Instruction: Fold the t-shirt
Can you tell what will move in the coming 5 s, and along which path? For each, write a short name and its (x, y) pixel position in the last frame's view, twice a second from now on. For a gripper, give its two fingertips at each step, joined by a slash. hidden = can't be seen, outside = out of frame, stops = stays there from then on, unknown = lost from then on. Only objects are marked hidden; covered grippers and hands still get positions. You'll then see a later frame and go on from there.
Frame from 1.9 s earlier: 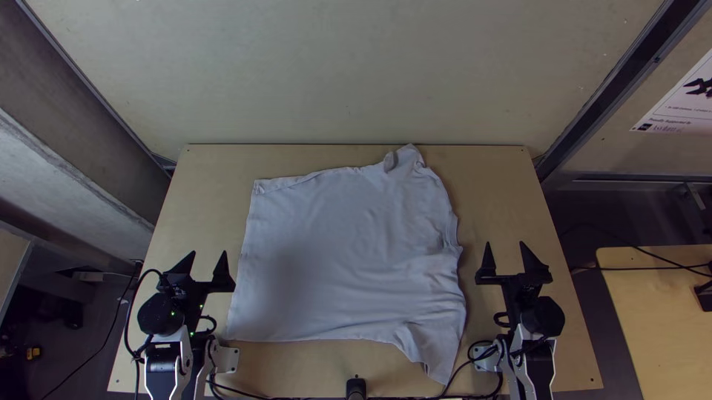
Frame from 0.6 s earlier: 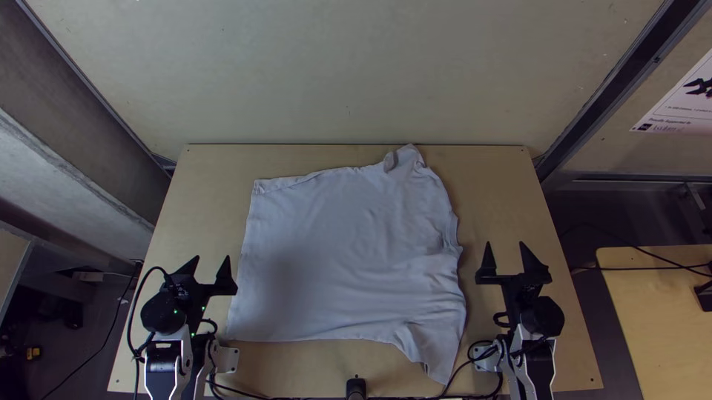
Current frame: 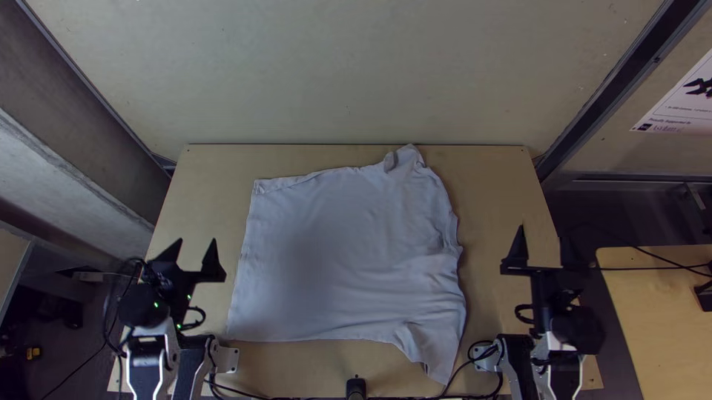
robot's left gripper: (183, 240)/(220, 240) (172, 181)/(212, 182) (189, 141)/(226, 144) (225, 143)/(257, 148) (240, 170)/(268, 179) (236, 178)/(262, 184) (240, 177)/(265, 183) (245, 178)/(270, 184) (245, 178)/(271, 183) (246, 177)/(272, 182) (249, 162)/(275, 163)
robot's right gripper: (518, 223)/(560, 225) (550, 157)/(600, 160) (514, 115)/(560, 115) (480, 104)/(518, 105) (456, 108)/(487, 112) (440, 122)/(467, 128) (431, 139)/(458, 144) (427, 150)/(453, 154) (414, 164)/(438, 167) (411, 161)/(435, 163) (424, 151)/(449, 155)

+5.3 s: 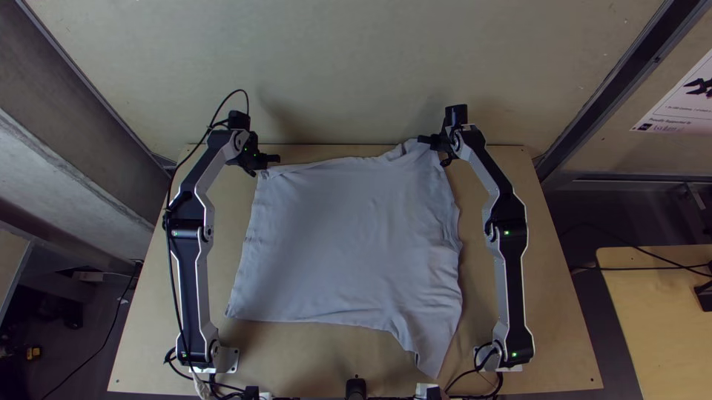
robot's left gripper: (248, 167)/(273, 166) (235, 170)/(260, 165) (249, 157)/(275, 153) (239, 170)/(264, 166) (231, 176)/(256, 171) (228, 189)/(253, 184) (230, 197)/(255, 192) (229, 200)/(254, 195) (219, 198)/(248, 196) (203, 261)/(235, 265) (202, 302)/(232, 313)
robot's right gripper: (423, 140)/(448, 144) (420, 138)/(444, 142) (419, 131)/(445, 135) (423, 149)/(449, 153) (428, 161)/(456, 165) (431, 187)/(458, 190) (432, 208)/(459, 210) (445, 205)/(473, 207) (463, 190)/(496, 193) (456, 207)/(489, 207) (439, 227)/(472, 227)

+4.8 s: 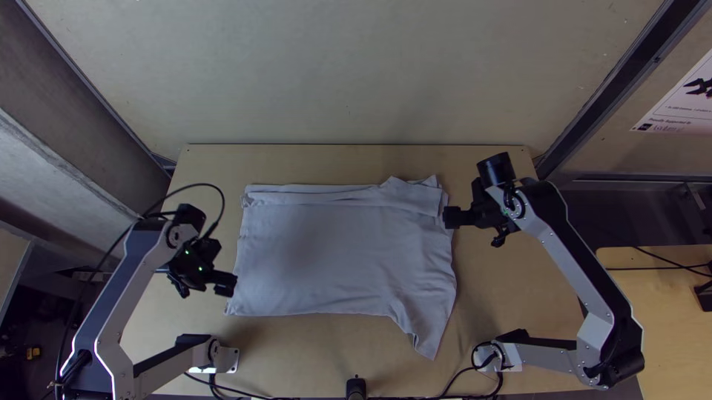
light grey t-shirt: (349, 253) (349, 253) (349, 253) (349, 253) (349, 252) (351, 247) (353, 240) (351, 227) (350, 219) (349, 215) (349, 212)
robot's left gripper: (201, 290)/(232, 297) (208, 304)/(237, 315) (215, 307)/(242, 321) (218, 304)/(244, 317) (220, 301)/(245, 314) (218, 300)/(244, 311) (214, 281)/(241, 290) (216, 247)/(243, 254) (220, 219)/(246, 225) (228, 206)/(253, 212) (233, 201)/(258, 205)
robot's right gripper: (444, 221)/(477, 220) (442, 239)/(474, 238) (446, 263)/(479, 266) (438, 303)/(471, 302) (428, 321)/(459, 319) (421, 304)/(451, 301) (441, 282)/(472, 282) (439, 246)/(470, 247) (436, 215)/(465, 216) (430, 193)/(457, 195) (429, 195)/(455, 196)

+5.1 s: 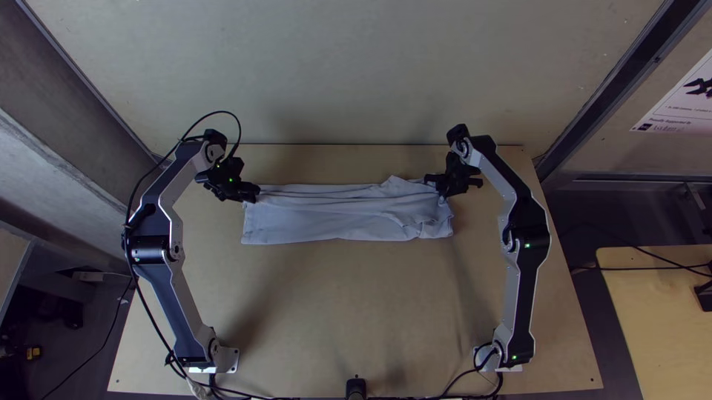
light grey t-shirt: (349, 211) (349, 211) (349, 211) (352, 211) (355, 211) (349, 211) (310, 212) (260, 212) (286, 212) (305, 212) (315, 212)
robot's left gripper: (234, 200)/(259, 203) (226, 195)/(249, 191) (218, 205)/(235, 195) (233, 212)/(246, 203) (277, 210)/(292, 204) (287, 207)/(310, 204) (241, 203)/(269, 202) (181, 189)/(213, 197) (232, 177)/(263, 194) (284, 183)/(311, 199) (345, 182)/(371, 178)
robot's right gripper: (431, 194)/(457, 195) (456, 165)/(486, 168) (475, 148)/(508, 153) (475, 161)/(508, 166) (466, 171)/(499, 175) (465, 190)/(498, 194) (455, 201)/(487, 205) (456, 206)/(487, 211) (468, 210)/(501, 217) (476, 219)/(508, 226) (472, 230)/(503, 236)

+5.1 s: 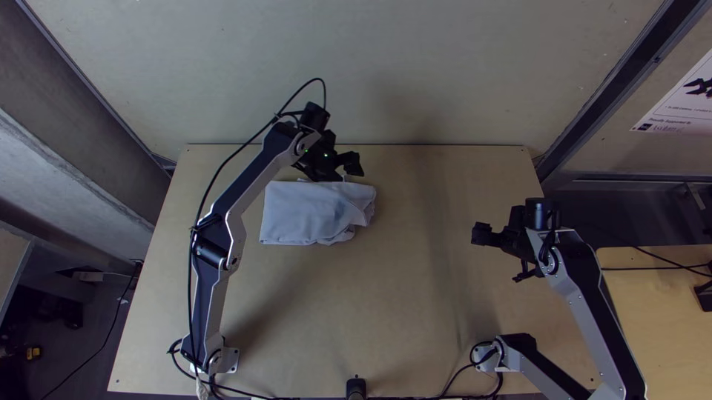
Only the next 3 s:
robot's left gripper: (339, 179)/(365, 174) (315, 174)/(343, 172) (218, 150)/(254, 153) (153, 182)/(198, 184) (147, 230)/(193, 231) (172, 238)/(212, 238) (190, 248)/(225, 247)
robot's right gripper: (470, 229)/(502, 234) (475, 208)/(507, 212) (516, 156)/(557, 159) (576, 189)/(632, 191) (548, 241)/(602, 241) (498, 235)/(539, 232) (485, 242)/(521, 239)

